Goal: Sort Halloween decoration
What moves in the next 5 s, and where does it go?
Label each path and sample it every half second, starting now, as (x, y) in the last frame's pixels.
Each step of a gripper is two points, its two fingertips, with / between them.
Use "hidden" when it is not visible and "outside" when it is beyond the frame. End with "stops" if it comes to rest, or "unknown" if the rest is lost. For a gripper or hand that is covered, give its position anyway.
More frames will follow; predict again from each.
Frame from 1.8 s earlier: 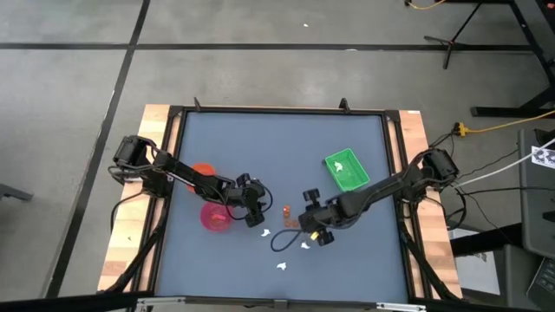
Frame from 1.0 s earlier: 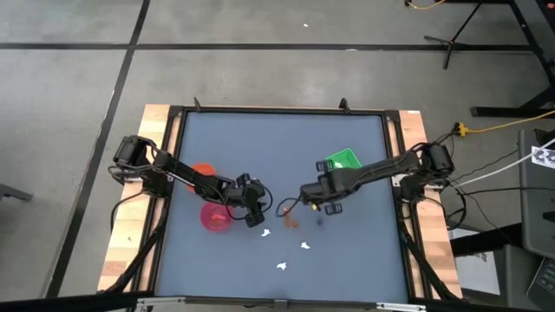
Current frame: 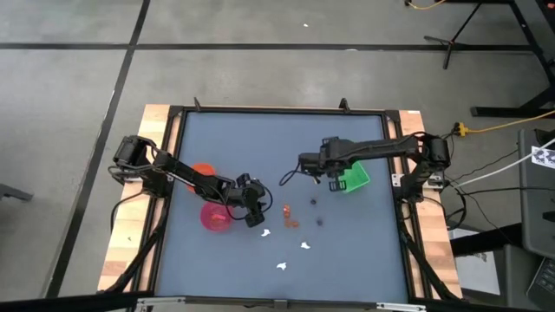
robot's right gripper: (334, 167)/(334, 162) (339, 168)/(339, 163) (339, 169)/(338, 162) (338, 164)/(337, 153) (311, 154)/(311, 143) (307, 151)/(308, 142) (313, 160)/(315, 151) (320, 163)/(322, 155) (326, 167)/(327, 158) stops

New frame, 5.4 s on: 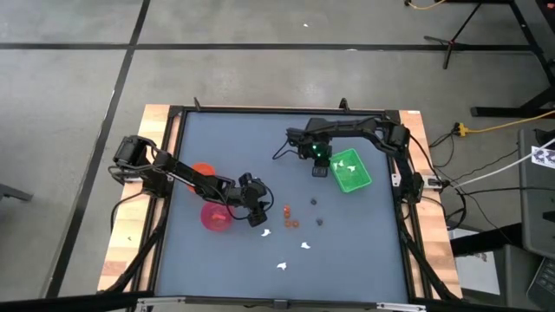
robot's left gripper: (268, 196)/(270, 204) (268, 196)/(270, 204) (269, 197)/(271, 204) (256, 191)/(257, 199) (239, 181)/(238, 189) (232, 173)/(231, 182) (232, 172)/(231, 181) (232, 172)/(231, 181) (232, 172)/(231, 181) (236, 179)/(235, 188) (249, 200)/(248, 210)
robot's right gripper: (325, 167)/(326, 163) (319, 164)/(320, 160) (293, 160)/(293, 156) (267, 160)/(268, 155) (236, 164)/(236, 159) (218, 166)/(218, 160) (202, 169)/(203, 164) (203, 171)/(204, 163) (212, 175)/(213, 164) (251, 169)/(250, 157) (292, 167)/(290, 154)

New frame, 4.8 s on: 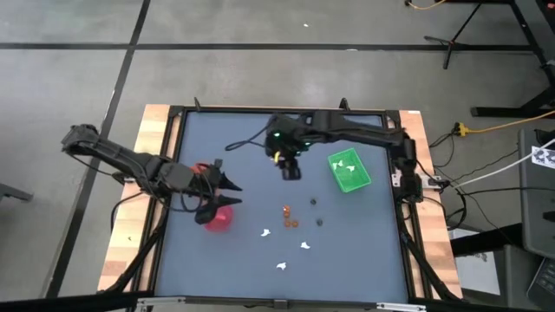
robot's left gripper: (243, 192)/(242, 202) (260, 213)/(258, 223) (274, 226)/(273, 235) (280, 229)/(280, 238) (273, 228)/(274, 237) (270, 227)/(270, 236) stops
robot's right gripper: (277, 165)/(276, 154) (313, 180)/(312, 167) (323, 193)/(323, 181) stops

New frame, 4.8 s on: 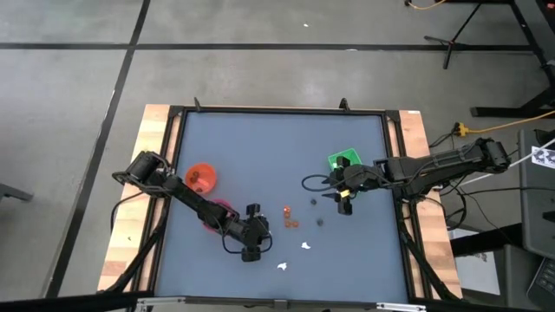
white ghost figure: hidden hidden hidden hidden hidden hidden (259, 218) (259, 205) (269, 187) (291, 175) (312, 163)
robot's left gripper: (269, 231)/(269, 236) (269, 231)/(269, 236) (270, 232)/(270, 236) (272, 233)/(272, 236) (272, 234)/(272, 236) (273, 234)/(273, 236) (266, 222)/(266, 225) (259, 205)/(259, 208) (270, 185)/(270, 188) (293, 174)/(294, 177) (311, 162)/(312, 164)
robot's right gripper: (322, 195)/(322, 184) (322, 195)/(322, 184) (322, 195)/(322, 184) (322, 195)/(322, 184) (322, 195)/(322, 184) (322, 195)/(322, 184) (322, 195)/(322, 184) (322, 195)/(322, 184) (319, 192)/(319, 180) (323, 180)/(324, 167) (326, 165)/(328, 151)

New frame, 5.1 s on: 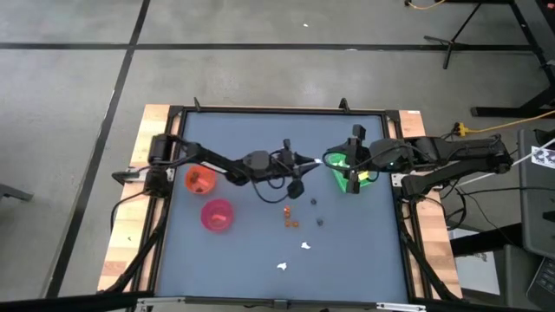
white ghost figure: (317, 161) (339, 163) hidden hidden (343, 166) (342, 165) stops
robot's left gripper: (319, 161)/(319, 164) (346, 160)/(347, 162) (351, 168)/(351, 170) (350, 165)/(351, 169) (349, 163)/(352, 171) (356, 172)/(358, 181) (355, 186)/(354, 195) (336, 194)/(334, 203) (313, 210)/(310, 219) (303, 222)/(300, 231) (296, 222)/(294, 231)
robot's right gripper: (326, 164)/(328, 151) (326, 165)/(328, 151) (326, 165)/(328, 151) (326, 165)/(328, 151) (326, 165)/(328, 151) (326, 165)/(328, 151) (327, 166)/(329, 152) (331, 168)/(332, 154) (342, 165)/(343, 151) stops

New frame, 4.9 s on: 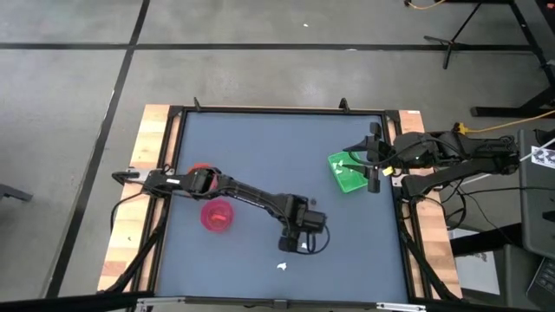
robot's left gripper: (298, 222)/(295, 231) (296, 222)/(294, 231) (295, 224)/(294, 229) (297, 224)/(296, 228) (292, 217)/(291, 222) (275, 213)/(273, 218) (249, 203)/(249, 209) (219, 203)/(220, 208) (219, 205)/(220, 210) stops
robot's right gripper: (343, 165)/(344, 151) (343, 165)/(344, 151) (343, 165)/(344, 151) (343, 165)/(344, 151) (343, 165)/(344, 151) (344, 166)/(344, 152) (344, 166)/(345, 153) (344, 166)/(345, 153) (344, 166)/(345, 152) (343, 167)/(343, 154) (330, 181)/(329, 168)

